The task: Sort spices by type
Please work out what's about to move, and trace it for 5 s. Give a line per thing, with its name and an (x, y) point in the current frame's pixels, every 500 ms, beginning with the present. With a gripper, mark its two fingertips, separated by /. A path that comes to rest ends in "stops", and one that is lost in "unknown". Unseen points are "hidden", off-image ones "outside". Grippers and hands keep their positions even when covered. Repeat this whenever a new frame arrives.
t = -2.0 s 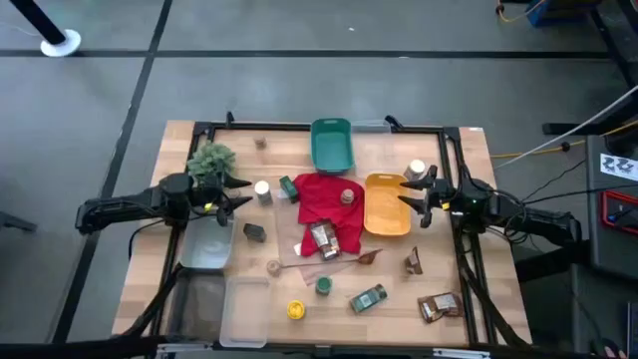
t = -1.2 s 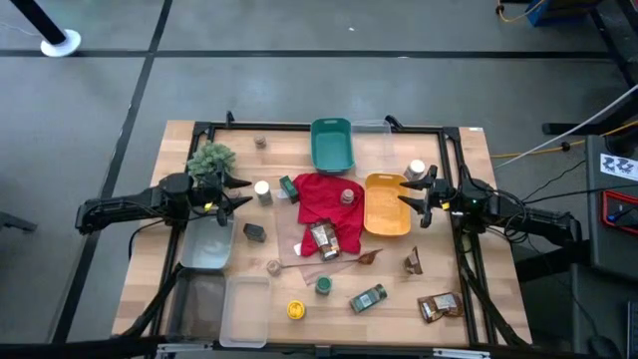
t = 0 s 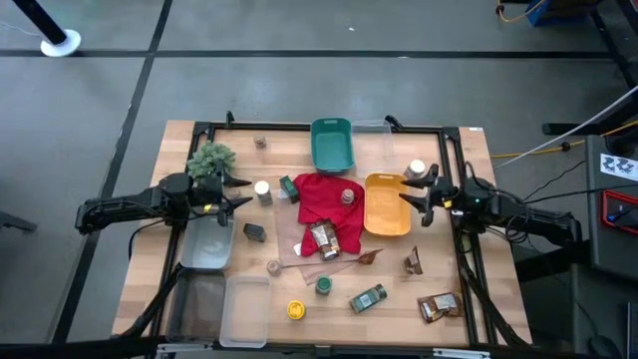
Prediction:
robot's right gripper: (399, 194)/(401, 182) (408, 178)/(413, 166) (413, 174)/(415, 161) (428, 164)/(430, 152) (422, 170)/(421, 158) (417, 166)/(416, 154) (416, 166)/(415, 154) (419, 170)/(419, 159) (422, 168)/(422, 156) stops

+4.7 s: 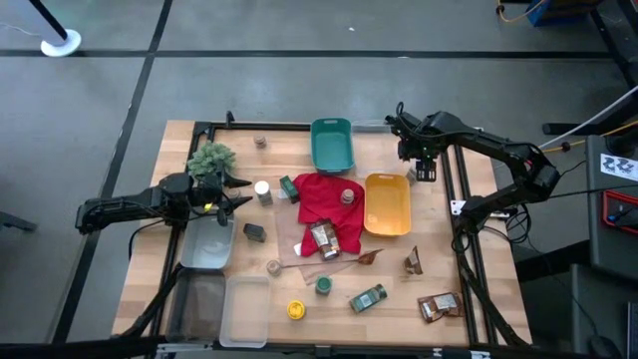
white-capped spice jar: (414, 171) (414, 171) (414, 171) (414, 171) (414, 171) (414, 165) (409, 145) (402, 145) (394, 150) (386, 155) (385, 157)
robot's right gripper: (424, 165)/(425, 154) (424, 171)/(424, 159) (422, 174)/(421, 156) (419, 175)/(417, 158) (418, 175)/(417, 163) (421, 170)/(421, 158) (418, 148)/(419, 134) (402, 148)/(402, 135) (393, 154)/(393, 142) (390, 161)/(389, 149) (392, 164)/(391, 148)

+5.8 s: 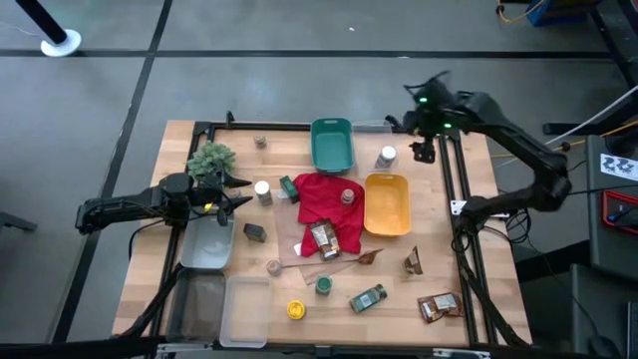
robot's left gripper: (252, 185)/(253, 198) (252, 184)/(253, 198) (251, 182)/(252, 194) (250, 178)/(252, 189) (252, 164)/(256, 175) (270, 158)/(276, 169) (257, 173)/(266, 182) (259, 179)/(265, 189) stops
robot's right gripper: (410, 147)/(413, 127) (427, 165)/(428, 144) (432, 183)/(431, 161) (436, 203)/(430, 181) stops

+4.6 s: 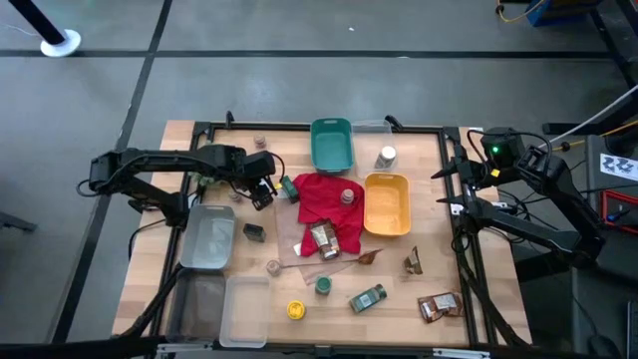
white-capped spice jar: hidden hidden hidden hidden hidden hidden hidden (263, 196) (267, 196) (272, 195) (278, 194)
robot's left gripper: (259, 180)/(265, 191) (258, 180)/(264, 190) (263, 178)/(268, 189) (261, 178)/(269, 190) (259, 180)/(268, 192) (259, 181)/(269, 192) (259, 181)/(270, 191) (260, 182)/(271, 191) (261, 189)/(272, 200) (263, 193)/(272, 201) (267, 191)/(275, 198)

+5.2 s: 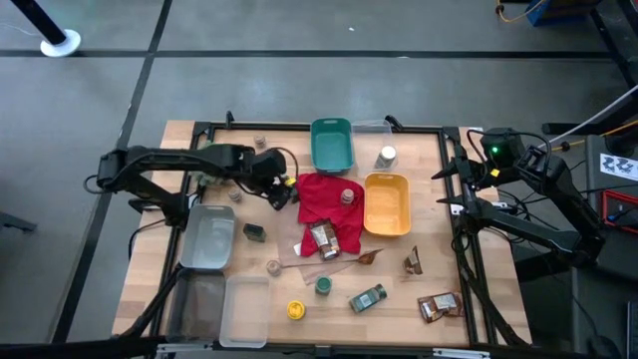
white-capped spice jar: (280, 193) (325, 157) (349, 152) (363, 152) (361, 156) (361, 158) stops
robot's left gripper: (277, 186)/(285, 194) (320, 149)/(326, 158) (352, 137)/(357, 146) (360, 146)/(364, 155) (358, 149)/(362, 159) (359, 148)/(362, 159) (362, 146)/(364, 158) (363, 149)/(364, 160) stops

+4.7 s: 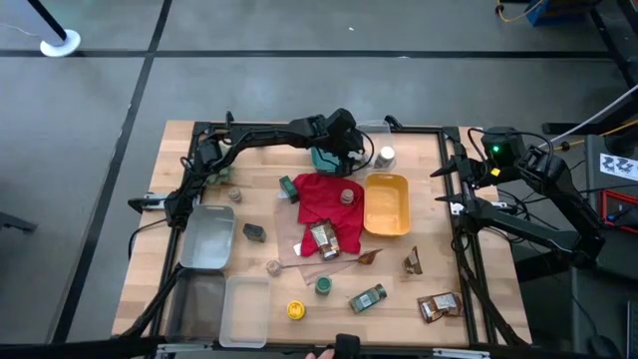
robot's left gripper: (360, 150)/(360, 162) (363, 154)/(362, 167) (367, 152)/(367, 166) (344, 125)/(348, 139) (284, 124)/(292, 134) (258, 128)/(269, 136) (252, 138)/(263, 145) (256, 139)/(264, 144) (258, 138)/(266, 143) (284, 136)/(291, 141) (320, 141)/(326, 146)

